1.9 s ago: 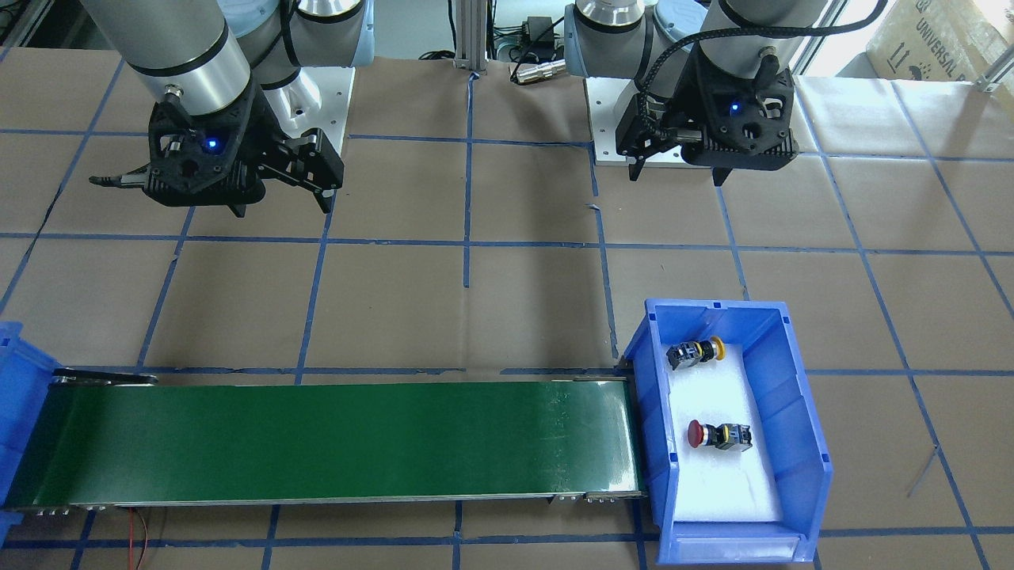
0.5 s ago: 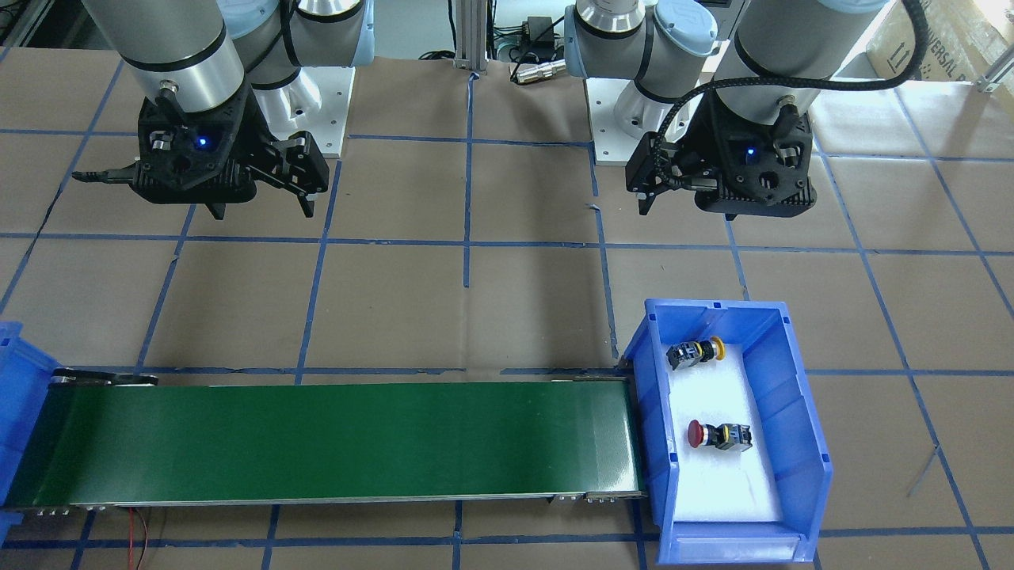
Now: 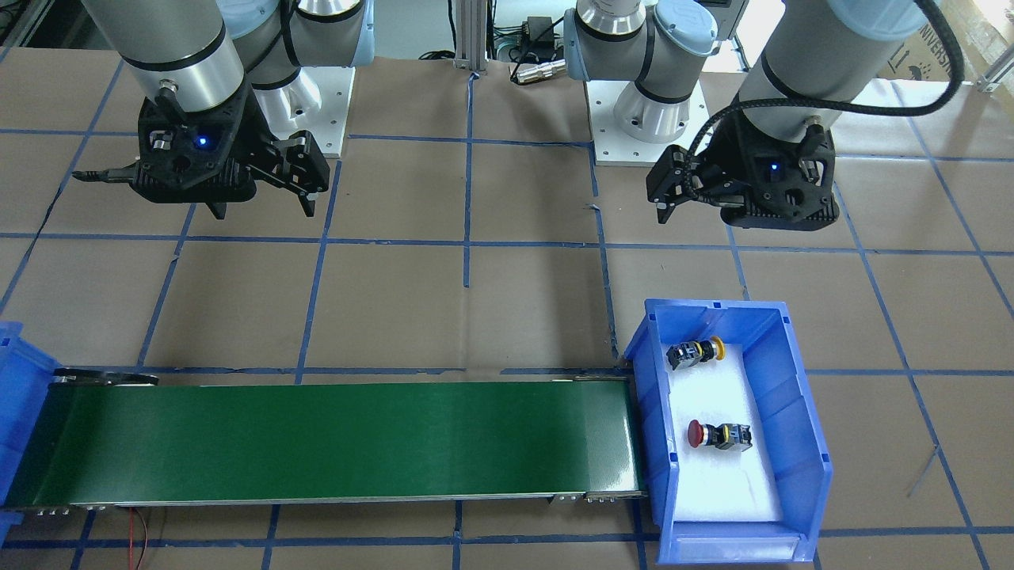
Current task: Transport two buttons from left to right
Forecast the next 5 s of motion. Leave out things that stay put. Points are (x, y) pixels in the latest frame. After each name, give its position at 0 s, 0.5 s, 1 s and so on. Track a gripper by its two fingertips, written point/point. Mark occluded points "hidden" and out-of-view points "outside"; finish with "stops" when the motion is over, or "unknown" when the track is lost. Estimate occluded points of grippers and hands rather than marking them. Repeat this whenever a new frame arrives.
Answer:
red push button: (719, 435) (719, 435) (719, 435) (718, 431) (715, 424) (718, 407) (696, 394) (619, 399) (584, 414) (549, 428) (537, 429)
robot's left gripper: (741, 224)/(666, 219) (770, 333)/(699, 308) (750, 423)/(701, 371) (730, 452)/(704, 393) (719, 439)/(705, 398) (743, 423)/(729, 402) (705, 392)/(681, 380) (597, 396)/(573, 395) (565, 411)/(543, 410) (588, 413)/(535, 411) (672, 367)/(601, 353)
robot's right gripper: (309, 211)/(228, 214) (311, 211)/(230, 213) (310, 210)/(230, 212) (310, 211)/(229, 213) (309, 210)/(228, 213) (310, 212)/(230, 214) (311, 217)/(232, 219) (314, 230)/(237, 233) (312, 232)/(235, 234) (304, 228)/(226, 230) (299, 222)/(219, 222)

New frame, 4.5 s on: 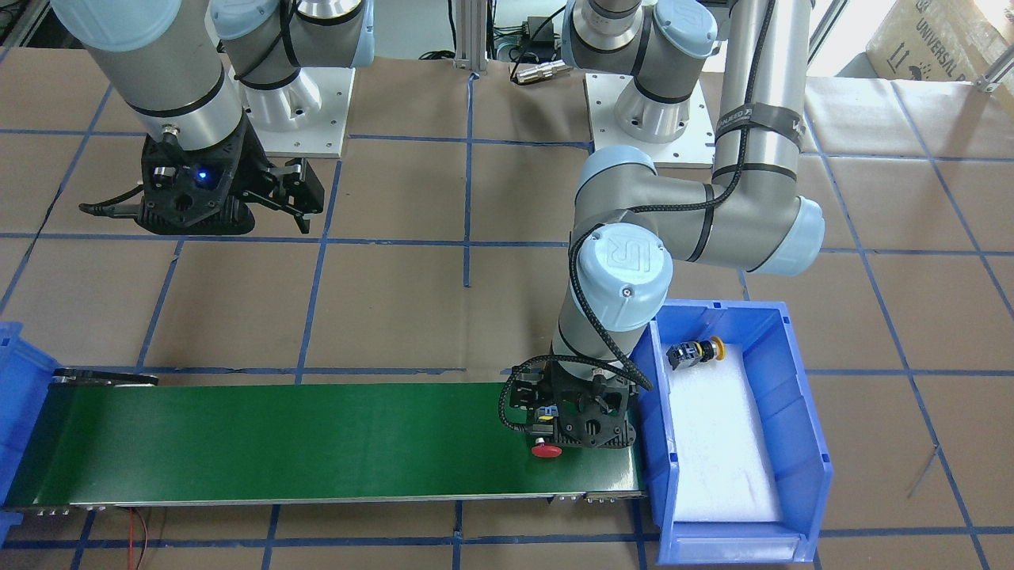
red push button: (547, 429) (537, 429) (527, 428) (517, 428) (507, 427) (497, 427) (487, 428) (477, 428) (467, 429) (457, 429) (448, 429)
yellow push button: (696, 352) (696, 352) (696, 352) (696, 352) (696, 352) (696, 352) (706, 354) (726, 360) (745, 366) hidden hidden
robot's left gripper: (591, 412)/(535, 410) (677, 364)/(606, 349) (739, 346)/(675, 317) (753, 351)/(691, 342) (730, 349)/(675, 350) (728, 349)/(674, 354) (727, 351)/(675, 356) (736, 358)/(690, 362) (765, 368)/(708, 360) (679, 389)/(630, 347) (575, 417)/(560, 364)
robot's right gripper: (304, 228)/(226, 229) (298, 221)/(219, 221) (296, 200)/(217, 200) (282, 204)/(202, 202) (281, 219)/(202, 217) stops

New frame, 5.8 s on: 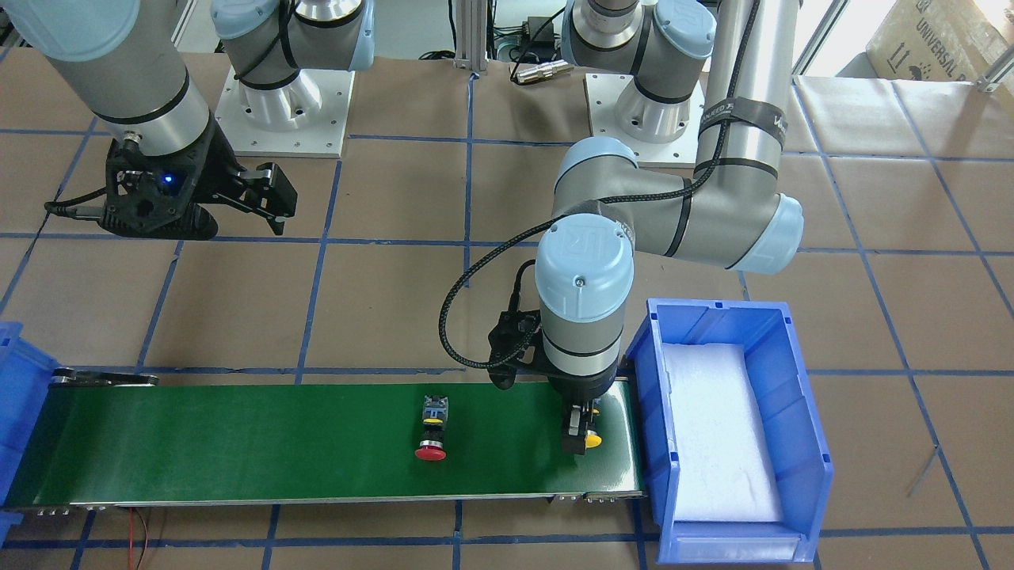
red push button: (433, 429) (423, 429) (413, 429) (403, 430) (393, 431) (382, 431) (371, 431) (362, 431) (352, 431) (341, 432) (330, 432)
yellow push button: (585, 427) (585, 424) (585, 420) (571, 436) (552, 456) (542, 457) (533, 458) (523, 458) (513, 458) (503, 458) (493, 458)
robot's left gripper: (577, 439)/(583, 387) (581, 451)/(586, 401) (581, 443)/(585, 389) (577, 429)/(580, 371) (579, 436)/(580, 373) (605, 410)/(598, 346) (667, 315)/(618, 261) (696, 247)/(620, 226) (687, 235)/(615, 235) (686, 229)/(614, 233) (691, 221)/(618, 225)
robot's right gripper: (279, 229)/(201, 226) (279, 229)/(201, 227) (279, 231)/(202, 229) (277, 236)/(200, 234) (277, 237)/(201, 234) (273, 239)/(197, 236) (257, 261)/(182, 256) (255, 268)/(179, 264) (253, 290)/(176, 287) (297, 323)/(222, 324) (321, 362)/(250, 364)

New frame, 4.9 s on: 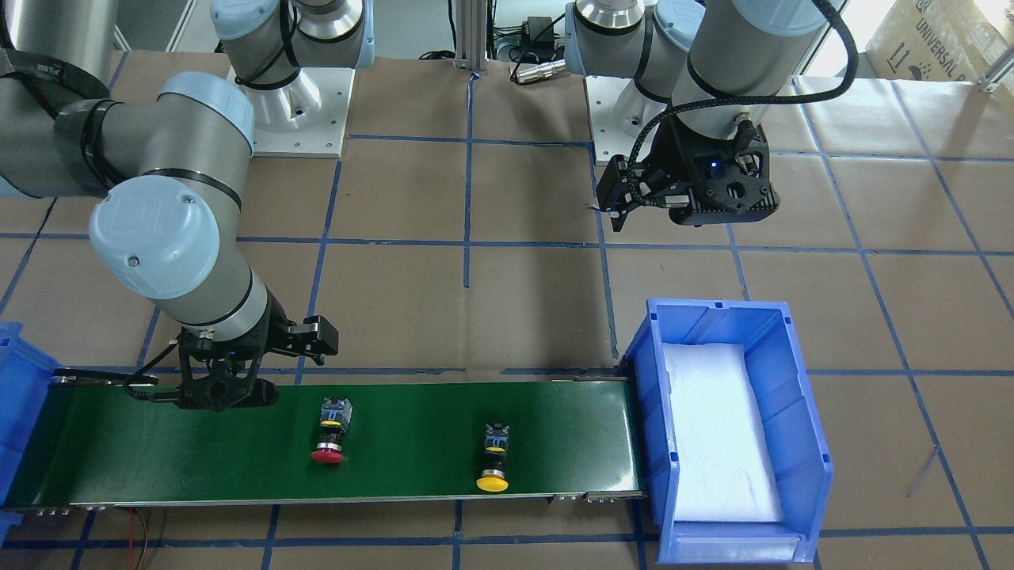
red push button: (331, 432) (320, 432) (309, 432) (305, 433) (268, 430) (185, 422) (102, 414) hidden hidden hidden hidden
yellow push button: (494, 458) (481, 458) (472, 458) (461, 458) (450, 458) (441, 458) (431, 459) (421, 459) (410, 459) (400, 459) (389, 460)
robot's right gripper: (321, 358)/(249, 361) (331, 380)/(263, 378) (343, 417)/(278, 409) (346, 425)/(292, 419) (317, 410)/(293, 409) (251, 416)/(225, 416) (129, 388)/(102, 389) (17, 374)/outside outside outside outside

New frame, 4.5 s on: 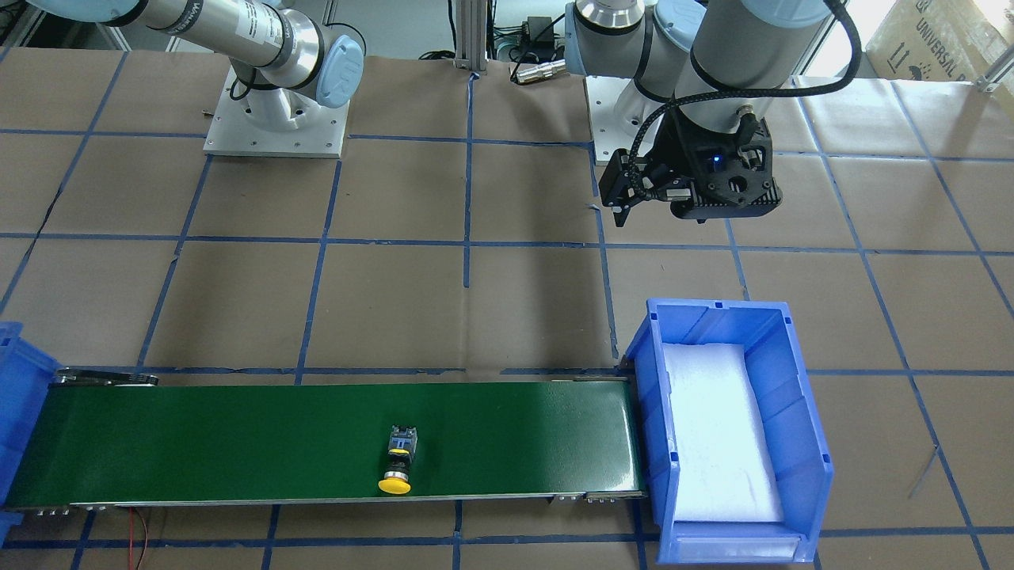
yellow push button: (399, 459) (388, 460) (377, 460) (366, 461) (355, 461) (343, 461) (332, 462) (321, 463) (305, 467) (293, 470) hidden
robot's right gripper: outside outside outside outside (16, 430)/outside (200, 428)/(116, 445) (330, 399)/(255, 408) (356, 413)/(287, 419) (339, 433)/(291, 434) (304, 442)/(278, 442) (153, 430)/(125, 431)

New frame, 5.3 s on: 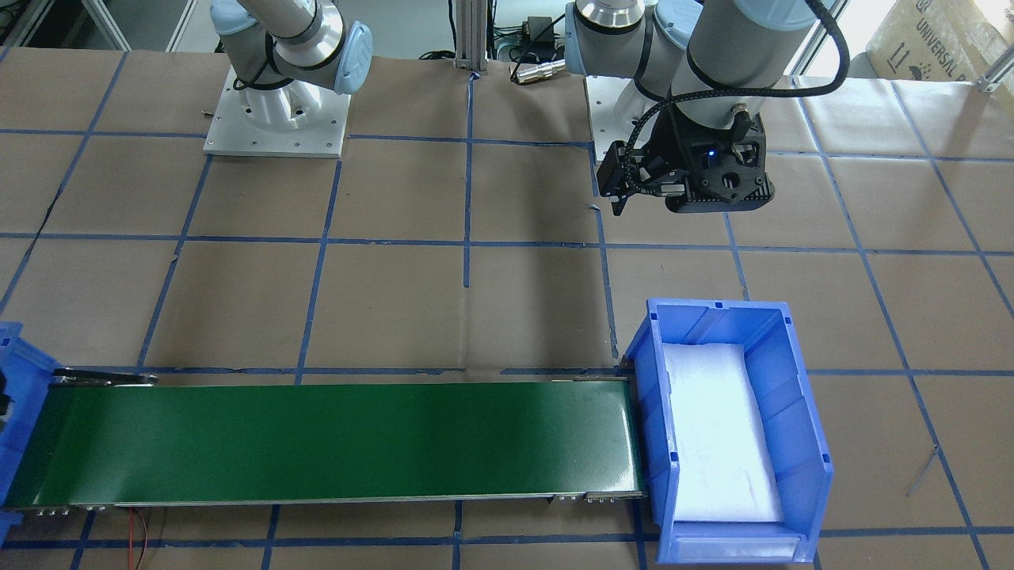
robot's right gripper: (16, 411)/outside outside outside outside outside outside outside outside (70, 343)/outside (232, 229)/(141, 235) (274, 214)/(187, 211)

